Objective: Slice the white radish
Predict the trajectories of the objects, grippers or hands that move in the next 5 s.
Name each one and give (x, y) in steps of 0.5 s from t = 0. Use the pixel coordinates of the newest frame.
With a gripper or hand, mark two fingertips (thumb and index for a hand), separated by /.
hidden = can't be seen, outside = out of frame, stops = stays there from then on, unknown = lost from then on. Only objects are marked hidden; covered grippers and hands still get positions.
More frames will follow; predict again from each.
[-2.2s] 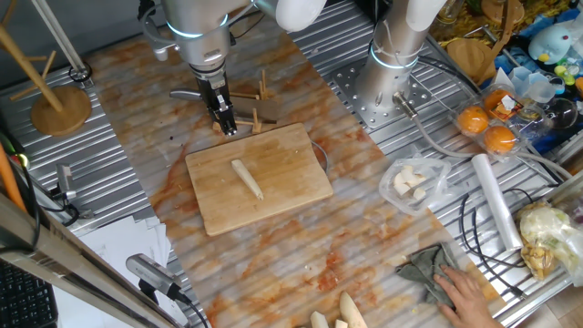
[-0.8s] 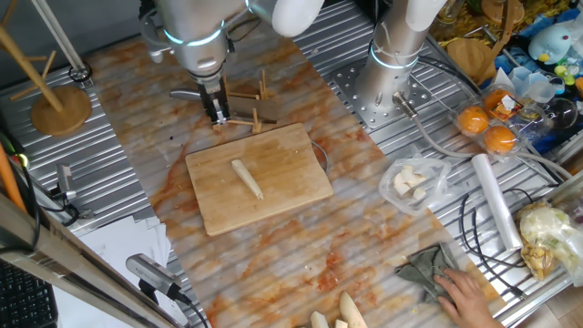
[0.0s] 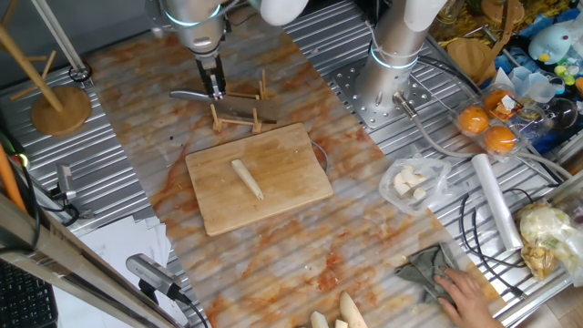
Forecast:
grey-green cloth: (432, 273) (432, 273) (432, 273) (432, 273) (426, 263) (419, 250) (410, 248) (400, 249) stops
hand on the right: (439, 300)/(436, 277) (439, 300)/(436, 277) (415, 285)/(412, 263) (371, 279)/(367, 266) (387, 275)/(382, 257) (420, 271)/(412, 246) (418, 272)/(409, 245) (407, 275)/(398, 248) stops
gripper: (219, 98)/(219, 96) (226, 107)/(223, 96) (230, 109)/(226, 94) (232, 106)/(228, 94) (232, 109)/(229, 97) (232, 113)/(229, 101) (231, 118)/(228, 106) (231, 118)/(228, 106) (231, 120)/(228, 108) (230, 124)/(227, 112) (230, 122)/(229, 115)

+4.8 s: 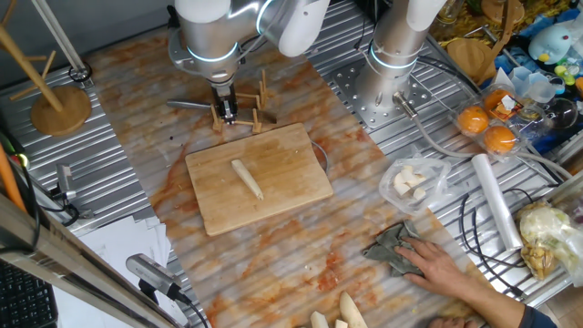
steel cleaver knife: (226, 111) (226, 111) (226, 111) (225, 110) (225, 108) (222, 105) (216, 100) (210, 105) (209, 115) stops
grey-green cloth: (398, 249) (398, 249) (398, 249) (398, 249) (398, 249) (400, 249) (409, 249) (415, 250) (417, 251) (417, 251) (407, 254)
hand on the right: (405, 276)/(395, 249) (405, 276)/(395, 249) (405, 276)/(395, 249) (405, 276)/(395, 249) (405, 276)/(395, 249) (389, 268)/(380, 241) (308, 225)/(302, 204) (286, 186)/(279, 165) (271, 188)/(261, 172) (280, 204)/(271, 188) (386, 260)/(382, 236)
gripper: (230, 123)/(228, 112) (230, 122)/(229, 116) (231, 124)/(230, 118) (231, 124)/(230, 118) (230, 121)/(230, 119) (227, 111)/(227, 111) (226, 97)/(226, 96) (218, 109)/(218, 109) (217, 124)/(216, 124) stops

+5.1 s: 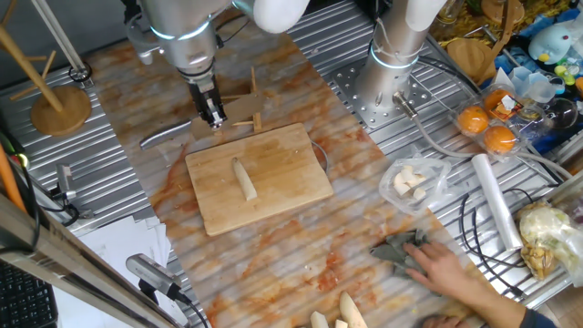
steel cleaver knife: (209, 119) (209, 119) (209, 118) (212, 131) (220, 152) (228, 171) (234, 180) (247, 177) (250, 179) stops
gripper: (217, 128)/(216, 128) (218, 127)/(218, 126) (218, 127)/(217, 127) (221, 138)/(221, 138) (231, 164)/(231, 163) (236, 181)/(236, 181) (244, 185)/(243, 185) (256, 183)/(256, 183) (258, 184)/(258, 183) stops

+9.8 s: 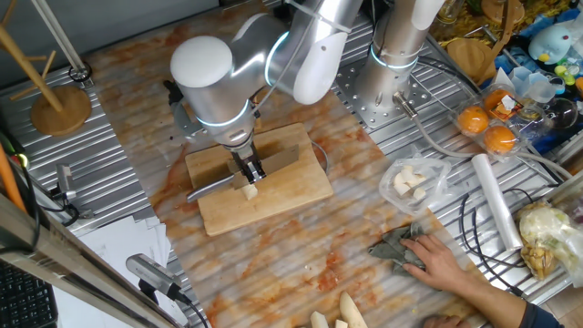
steel cleaver knife: (249, 171) (250, 178) (250, 179) (250, 178) (250, 178) (248, 177) (240, 173) (231, 170) (223, 166) (215, 162) (206, 159)
long white radish piece: (239, 172) (240, 174) (240, 174) (240, 174) (240, 174) (239, 173) (235, 169) (231, 165) (227, 160) (223, 156) (219, 152)
small white radish slice: (248, 189) (248, 189) (248, 189) (248, 189) (248, 189) (246, 188) (238, 184) (230, 181) (221, 177) (213, 174) (205, 170)
hand on the right: (404, 266)/(402, 241) (404, 266)/(402, 241) (404, 266)/(402, 241) (404, 266)/(402, 241) (404, 266)/(402, 241) (402, 265)/(400, 240) (392, 260)/(388, 235) (382, 255)/(377, 231) (372, 250)/(366, 227) (362, 245)/(355, 223) (351, 240)/(344, 218)
gripper: (256, 178)/(256, 178) (258, 182)/(257, 182) (258, 182)/(258, 182) (258, 182)/(258, 182) (258, 182)/(258, 182) (255, 181)/(255, 181) (257, 184)/(257, 184) (254, 183)/(254, 183) (242, 183)/(242, 182) (220, 180)/(220, 179) (190, 171)/(190, 171)

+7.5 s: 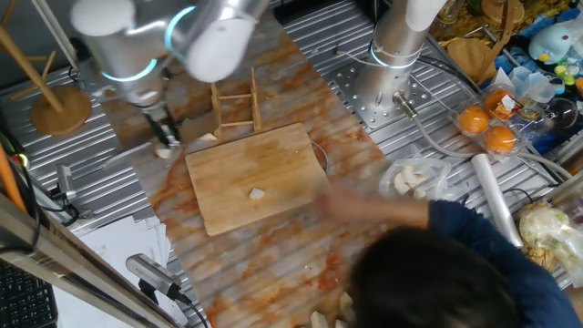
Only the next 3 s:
steel cleaver knife: (165, 140) (196, 146) (231, 152) (243, 152) (254, 152) stops
small white radish slice: (163, 152) (191, 158) (232, 163) (243, 163) (253, 164) stops
hand on the left: outside outside outside outside (198, 161)/(186, 144) (202, 147)/(192, 133) (206, 137)/(196, 124)
gripper: (175, 148)/(175, 147) (208, 151)/(208, 151) (247, 155)/(247, 154) (264, 156)/(263, 155) stops

